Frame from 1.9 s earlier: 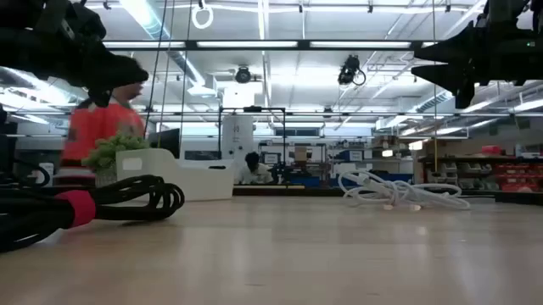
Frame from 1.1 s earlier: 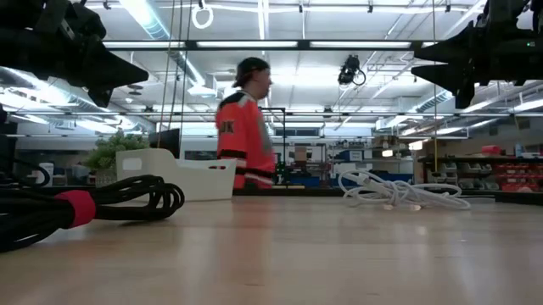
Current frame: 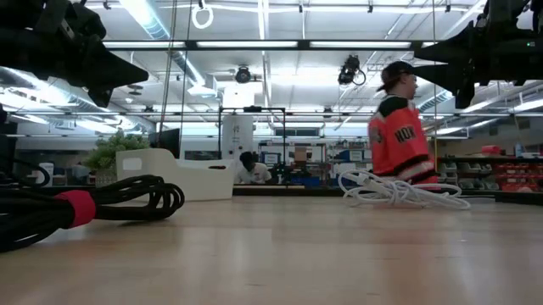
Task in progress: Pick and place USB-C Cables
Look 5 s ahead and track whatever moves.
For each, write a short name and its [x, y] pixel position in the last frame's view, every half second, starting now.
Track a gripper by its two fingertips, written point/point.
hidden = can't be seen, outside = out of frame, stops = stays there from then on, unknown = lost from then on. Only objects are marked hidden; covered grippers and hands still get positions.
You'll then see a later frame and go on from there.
white coiled cable: [404, 190] [404, 190] [404, 190] [404, 190] [404, 190] [404, 190] [404, 190] [386, 184] [316, 151] [231, 124] [178, 130]
robot's right gripper: [411, 58]/[410, 72] [411, 58]/[410, 72] [415, 30]/[414, 44] [396, 64]/[399, 74] [377, 123]/[378, 128] [395, 161]/[389, 162] [411, 204]/[398, 199] [385, 192]/[381, 190] [315, 152]/[314, 152] [234, 128]/[233, 126] [189, 135]/[189, 130]

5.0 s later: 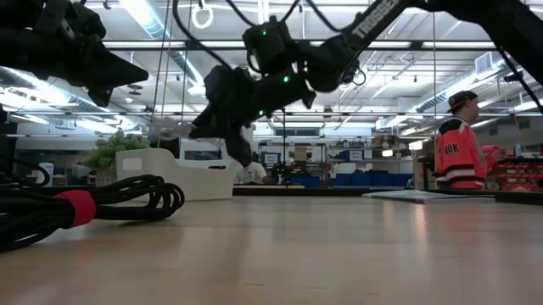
white coiled cable: [178, 130] [173, 146] hidden hidden hidden hidden hidden hidden hidden hidden hidden
robot's right gripper: [189, 135]/[189, 130] [191, 152]/[190, 139] [191, 130]/[192, 116] [214, 129]/[213, 121] [308, 154]/[310, 153] outside/[538, 121] outside outside outside outside [449, 113]/[457, 131]

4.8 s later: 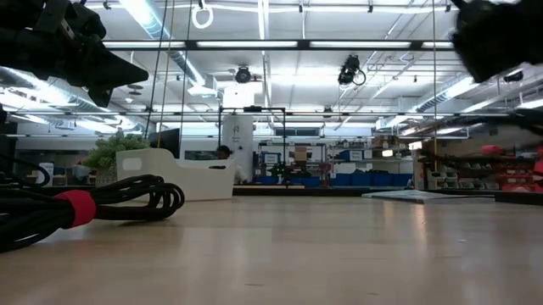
black looped cable: [513, 147] [355, 129] [217, 113] [184, 118] hidden hidden hidden hidden hidden hidden hidden
robot's right gripper: outside [323, 98]/[331, 115] [218, 116]/[226, 129] [180, 107]/[188, 116] [168, 121]/[182, 136] [168, 127]/[185, 139] [177, 137]/[193, 143] [167, 151]/[183, 155] [162, 149]/[176, 150] [163, 164]/[175, 162] [174, 167]/[175, 167]

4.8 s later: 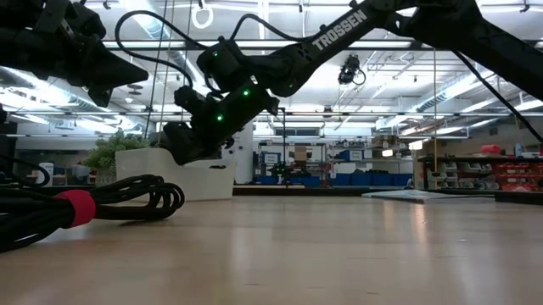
black looped cable: hidden hidden [162, 135] [164, 136] [186, 161] [192, 167] stops
robot's right gripper: [169, 166]/[175, 165] [174, 164]/[174, 164] [167, 128]/[167, 128] [168, 127]/[168, 128] [156, 136]/[166, 141] [169, 161]/[177, 162] [121, 127]/[132, 135] [22, 60]/[56, 82] [106, 147]/[115, 149] [119, 162]/[119, 158] [140, 207]/[137, 199]

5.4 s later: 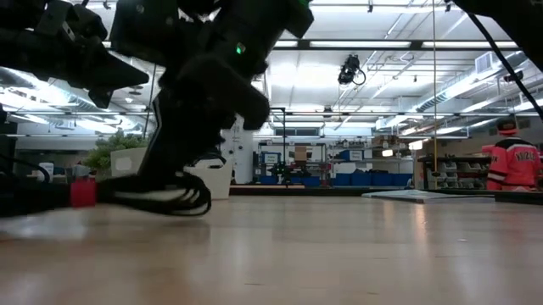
black cable with red strap: [87, 194] [164, 121] [191, 123] [186, 143] [173, 161] [167, 167] stops
robot's left gripper: [147, 80]/[147, 80] [147, 80]/[147, 80] [147, 80]/[147, 80] [147, 80]/[147, 80] [147, 81]/[147, 81] [147, 81]/[147, 81] [147, 81]/[147, 81] [147, 81]/[147, 81] [147, 81]/[147, 80] [146, 78]/[146, 77] [130, 37]/[130, 36]
robot's right gripper: [140, 190]/[140, 189] [204, 114]/[203, 112] [223, 110]/[223, 108] [201, 126]/[200, 124] [193, 139]/[188, 128] [181, 118]/[182, 104] [224, 107]/[225, 96] [246, 80]/[245, 74] outside outside outside

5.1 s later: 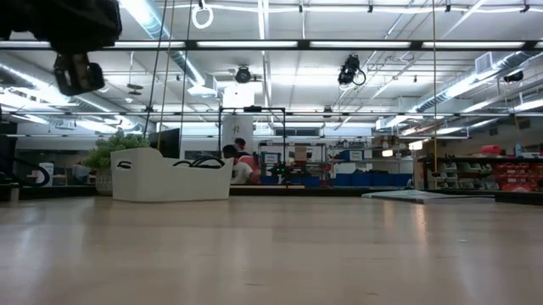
grey coiled cable: hidden hidden hidden hidden hidden hidden hidden [42, 147] [130, 128] [167, 129] [180, 150]
robot's left gripper: [114, 40]/[114, 39] outside outside outside outside outside outside [106, 123]/[107, 123] [175, 106]/[175, 106] [177, 117]/[177, 117] [174, 132]/[178, 136]

